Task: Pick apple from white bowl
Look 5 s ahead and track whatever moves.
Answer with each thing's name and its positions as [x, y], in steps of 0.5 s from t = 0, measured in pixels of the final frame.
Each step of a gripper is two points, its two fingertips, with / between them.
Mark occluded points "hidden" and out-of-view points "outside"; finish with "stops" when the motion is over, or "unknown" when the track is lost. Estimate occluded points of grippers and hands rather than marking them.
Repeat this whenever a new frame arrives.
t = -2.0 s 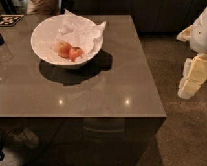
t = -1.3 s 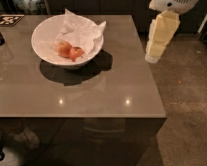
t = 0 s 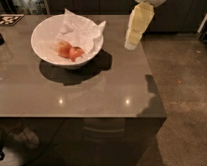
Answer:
robot gripper: [130, 47]/[129, 38] [122, 46]/[121, 37] [111, 43]/[111, 34] [98, 40]/[98, 31] [86, 36]/[86, 27] [76, 38]/[76, 29] [66, 40]/[67, 31] [66, 41]/[67, 33] [69, 46]/[70, 38] [71, 51]/[72, 42] [72, 56]/[73, 46]

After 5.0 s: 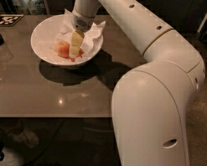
robot gripper: [72, 56]/[73, 46] [73, 57]/[74, 47] [74, 59]/[75, 48] [76, 60]/[77, 47] [77, 60]/[78, 47] [77, 60]/[79, 47] [77, 60]/[79, 47] [76, 62]/[78, 50] stops

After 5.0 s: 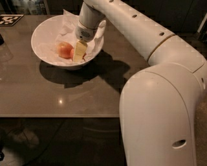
robot gripper: [76, 62]/[78, 50] [78, 63]/[80, 51] [79, 63]/[81, 51] [80, 62]/[82, 48] [81, 61]/[82, 47] [81, 60]/[82, 46] [81, 60]/[82, 46] [81, 60]/[82, 46] [81, 60]/[82, 47] [80, 61]/[82, 47] [78, 62]/[80, 49]

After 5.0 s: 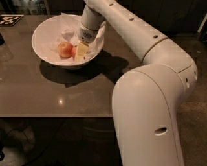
red apple: [79, 53] [78, 54] [78, 54] [78, 53] [78, 53] [78, 53] [78, 53] [78, 50] [77, 46] [76, 41] [76, 36]
robot gripper: [78, 62]/[80, 49] [77, 62]/[79, 50] [76, 62]/[78, 49] [76, 61]/[78, 47] [76, 61]/[78, 47] [76, 61]/[78, 47] [75, 60]/[78, 47] [75, 57]/[77, 44] [73, 52]/[76, 40] [73, 47]/[75, 35] [73, 42]/[76, 31]

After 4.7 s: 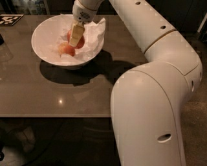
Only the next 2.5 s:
red apple: [76, 39] [76, 35] [77, 30] [74, 26] [70, 18] [67, 12]
robot gripper: [73, 45]/[75, 33] [73, 41]/[76, 29] [74, 36]/[76, 24] [70, 33]/[73, 21] [66, 25]/[69, 13] [63, 19]/[66, 6]

